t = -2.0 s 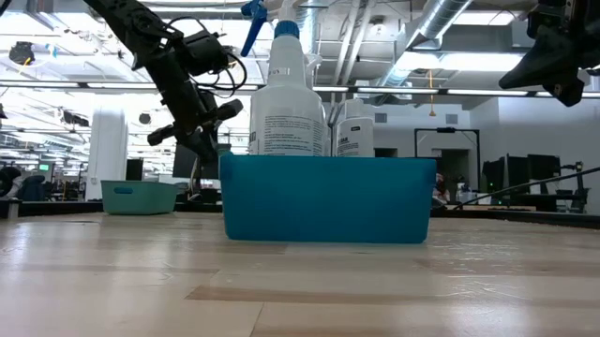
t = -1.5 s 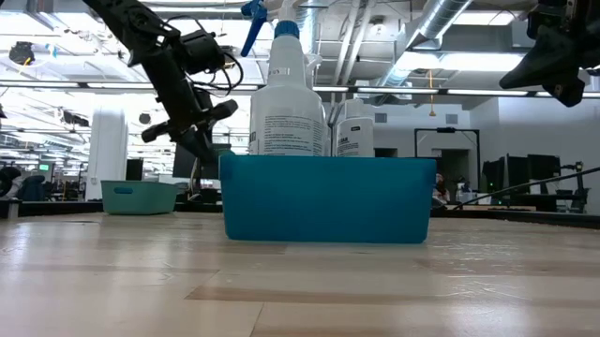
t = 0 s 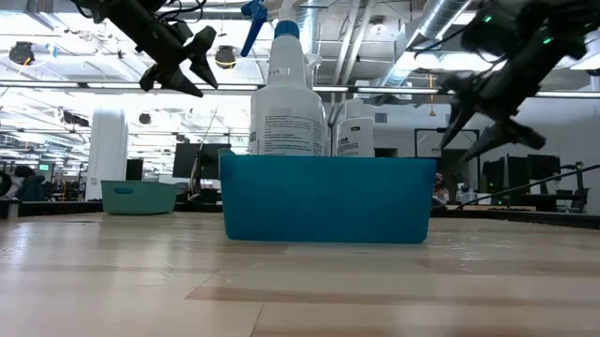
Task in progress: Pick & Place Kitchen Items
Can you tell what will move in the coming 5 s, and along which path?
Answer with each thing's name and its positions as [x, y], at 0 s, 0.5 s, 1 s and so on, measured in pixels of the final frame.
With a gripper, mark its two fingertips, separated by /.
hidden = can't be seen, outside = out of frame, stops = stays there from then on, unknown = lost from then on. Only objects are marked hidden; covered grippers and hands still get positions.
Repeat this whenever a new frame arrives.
blue sponge: hidden hidden hidden hidden hidden hidden [424, 167] [424, 136] [403, 91] [367, 58] [328, 42]
robot's left gripper: [203, 95]/[216, 87] [203, 95]/[216, 87] [203, 95]/[216, 87] [203, 95]/[216, 87] [203, 95]/[216, 87] [203, 95]/[216, 87] [204, 94]/[217, 87] [210, 86]/[222, 77] [234, 26]/[242, 14] [239, 10]/outside outside
robot's right gripper: [443, 144]/[461, 157] [418, 183]/[436, 194] [408, 201]/[424, 212] [406, 207]/[420, 216] [410, 210]/[411, 210] [412, 193]/[412, 193] [444, 160]/[444, 160] [449, 136]/[449, 136] [429, 89]/[429, 89] [389, 55]/[389, 55] [350, 39]/[350, 39]

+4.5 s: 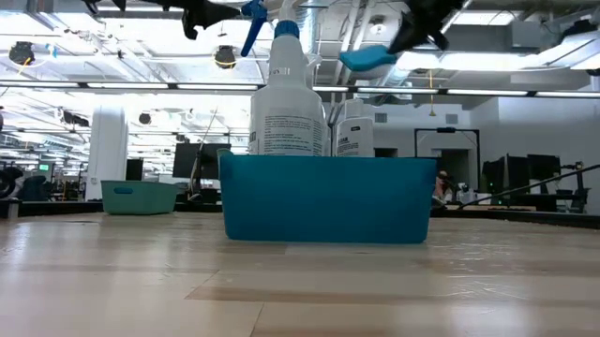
blue sponge: [367, 58] [328, 42] [321, 34] [316, 26] [314, 23] [314, 23] [285, 42] [257, 61] [228, 80] [188, 101] [171, 122]
robot's left gripper: [239, 10]/outside outside [296, 25]/[305, 7] [299, 31]/[307, 8] [301, 28]/[308, 6] [303, 24]/[305, 17] [304, 20]/[304, 20] [283, 44]/[284, 44] [226, 77]/[226, 76] [182, 97]/[182, 97] [159, 137]/[160, 137]
robot's right gripper: [389, 55]/[389, 55] [350, 39]/[350, 39] [341, 32]/[341, 32] [337, 25]/[337, 25] [336, 23]/[336, 23] [334, 20]/[334, 20] [331, 14]/[332, 15] [338, 12]/[343, 24] [354, 6]/[359, 19] [359, 4]/[365, 17] [359, 5]/[365, 18]

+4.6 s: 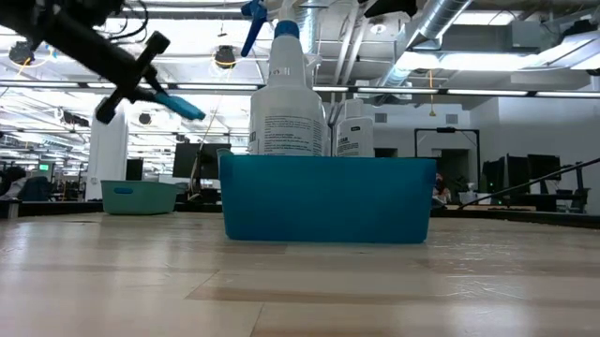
blue sponge: [180, 106] [169, 126] [157, 147] [142, 154] [136, 166] [136, 168] [137, 168] [138, 170] stops
robot's left gripper: [176, 103]/[176, 103] [158, 140]/[159, 140] [154, 145]/[154, 145] [137, 151]/[137, 151] [131, 164]/[131, 164] [131, 167]/[132, 167] [132, 167]/[132, 166] [135, 166]/[135, 166] [136, 170]/[136, 170] [136, 170]/[137, 168] [132, 174]/[135, 171]

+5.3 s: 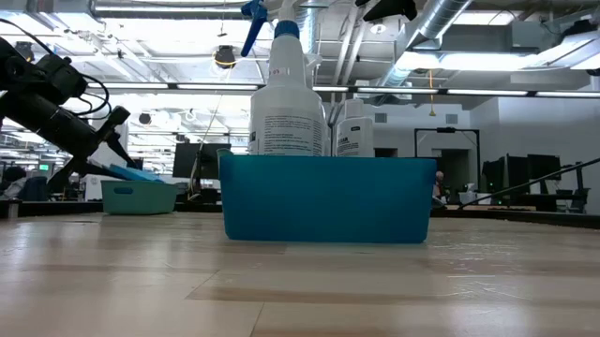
robot's left gripper: [129, 177]/[138, 167] [127, 180]/[139, 166] [127, 179]/[140, 165] [130, 175]/[143, 160] [127, 175]/[140, 161] [126, 176]/[139, 161] [125, 175]/[137, 160] [134, 163]/[145, 148] [150, 140]/[157, 123] [161, 15]/[154, 1] [182, 2]/[182, 2]

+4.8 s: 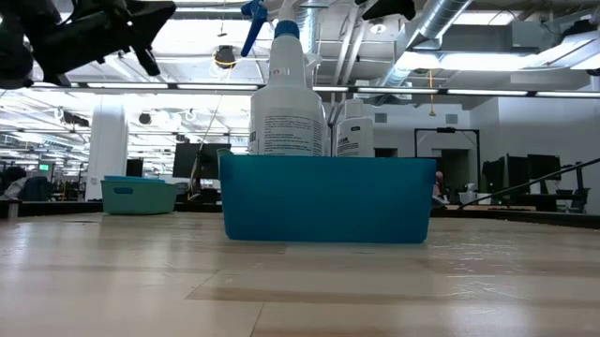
robot's left gripper: [175, 7]/[174, 5] outside outside [162, 4]/[162, 4] [145, 6]/[145, 6] [150, 59]/[150, 59] [148, 40]/[148, 40] [153, 56]/[153, 55] [159, 82]/[159, 81] [161, 98]/[160, 98] [161, 98]/[160, 98]
robot's right gripper: [356, 5]/[362, 19] outside/[358, 10] outside outside outside outside outside outside outside outside outside

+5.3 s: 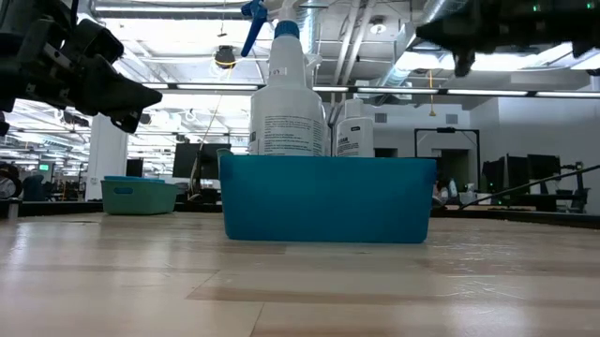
robot's right gripper: [418, 30]/[418, 30] [435, 68]/[435, 68] [449, 85]/[449, 85] [460, 74]/[460, 74] [491, 74]/[491, 74] [486, 73]/[486, 73] [484, 78]/[484, 78] stops

